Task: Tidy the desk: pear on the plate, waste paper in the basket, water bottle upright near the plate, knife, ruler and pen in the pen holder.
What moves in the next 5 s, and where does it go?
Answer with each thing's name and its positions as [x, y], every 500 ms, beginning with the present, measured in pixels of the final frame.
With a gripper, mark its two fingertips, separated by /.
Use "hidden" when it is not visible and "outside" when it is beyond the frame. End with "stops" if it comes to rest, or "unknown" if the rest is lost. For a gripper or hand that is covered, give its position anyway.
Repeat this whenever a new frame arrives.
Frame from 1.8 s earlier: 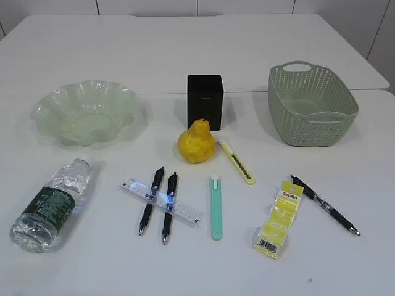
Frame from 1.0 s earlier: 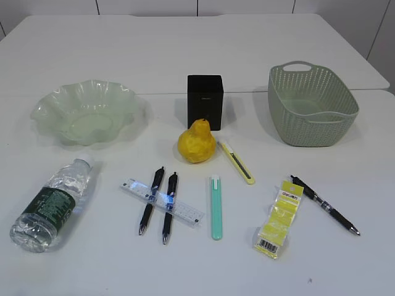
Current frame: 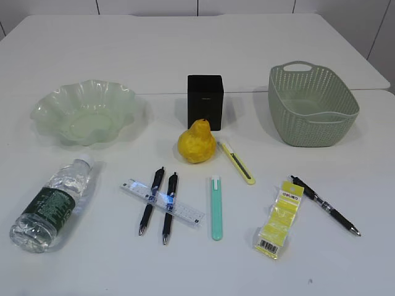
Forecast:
robot's left gripper: outside outside outside outside outside [12, 128]/[42, 131] [41, 147]/[69, 156] [42, 148]/[71, 157] [48, 145]/[77, 154] [109, 117]/[135, 126] [175, 111]/[200, 120]
robot's right gripper: outside outside outside outside [377, 143]/outside [370, 152]/outside [360, 148]/[393, 145] stops

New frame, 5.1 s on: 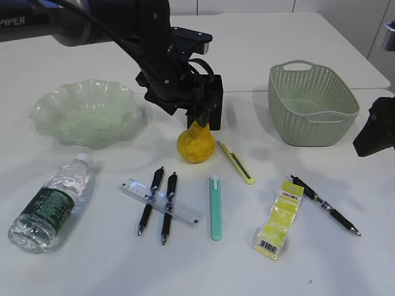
yellow pear: [196, 142] [196, 142] [196, 143] [197, 144] [197, 145] [178, 129] [139, 98] [101, 68] [82, 84] [84, 105] [88, 109]
robot's left gripper: [180, 112]/[207, 121] [189, 121]/[217, 129] [191, 130]/[217, 138] [195, 130]/[212, 135] [197, 130]/[210, 134] [191, 124]/[203, 129] [178, 82]/[191, 87] [103, 47]/[118, 51] [65, 66]/[79, 68] [76, 93]/[91, 93] [67, 97]/[93, 98]

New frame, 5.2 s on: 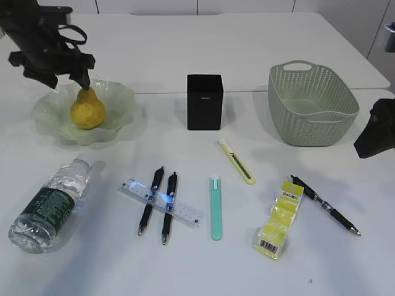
yellow waste paper wrapper: [279, 219] [279, 219] [279, 219] [279, 219] [279, 219] [279, 219] [279, 219] [279, 219] [279, 219] hidden [271, 137]
robot's left gripper: [60, 85]/[87, 86] outside/[22, 42] outside outside outside outside outside outside stops
robot's right gripper: [361, 152]/[393, 148] [350, 153]/[382, 153] [347, 149]/[379, 152] [335, 158]/[366, 155] [290, 210]/[313, 193] [267, 235]/[285, 212] [264, 249]/[281, 226] [262, 252]/[278, 229] [265, 254]/[277, 237] [271, 239]/[271, 239] [242, 145]/[242, 145]

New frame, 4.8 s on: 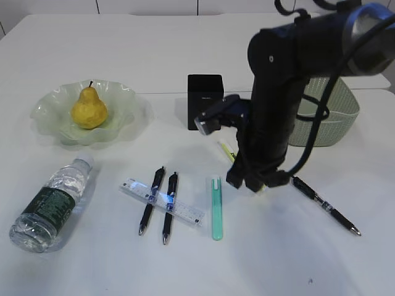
yellow waste paper wrapper: [263, 169] [288, 68] [316, 73] [302, 111] hidden hidden hidden hidden hidden hidden hidden
robot's left gripper: outside outside outside outside outside outside outside outside [25, 154]/[60, 161] [44, 174]/[76, 182] [53, 178]/[85, 185]
robot's right gripper: [251, 184]/[251, 184] [269, 71]/[269, 71] [303, 72]/[303, 72] [288, 101]/[309, 96] [296, 78]/[327, 73] [325, 56]/[362, 51] [374, 170]/outside [386, 192]/outside [382, 186]/outside [380, 185]/outside [379, 183]/outside

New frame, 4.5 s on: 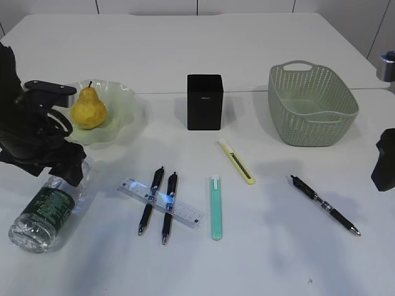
clear water bottle with green label: [51, 204] [52, 204] [52, 204] [52, 204] [45, 200] [37, 196] [19, 178] [11, 143] [36, 140] [53, 143] [80, 149]
robot's left gripper: [45, 173]/[77, 181] [53, 179]/[85, 185] [59, 188]/[89, 194] [61, 187]/[83, 193] [60, 188]/[82, 194] [44, 178]/[68, 184] [20, 158]/[46, 164] [4, 123]/[31, 125] [40, 110]/[64, 113] [49, 126]/[72, 128] [82, 134]/[102, 139]
robot's right gripper: [380, 185]/outside [379, 183]/outside [379, 183]/outside [378, 182]/outside [378, 181]/outside [378, 181]/outside [381, 186]/outside [389, 197]/outside stops

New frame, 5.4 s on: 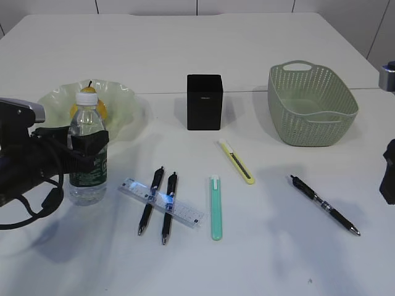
clear water bottle with green label: [88, 150] [92, 146] [95, 141] [91, 141] [85, 146] stops
robot's left gripper: [92, 135]/[111, 140] [98, 134]/[116, 139] [97, 132]/[117, 136] [95, 141]/[118, 147] [93, 150]/[117, 155] [89, 129]/[114, 135] [75, 99]/[103, 106] [34, 67]/[66, 72] outside outside outside
robot's right gripper: [389, 198]/outside [387, 194]/outside [387, 194]/outside [388, 194]/outside [390, 194]/outside [390, 194]/outside [391, 194]/outside [391, 194]/outside [391, 194]/outside [388, 188]/outside [390, 188]/outside

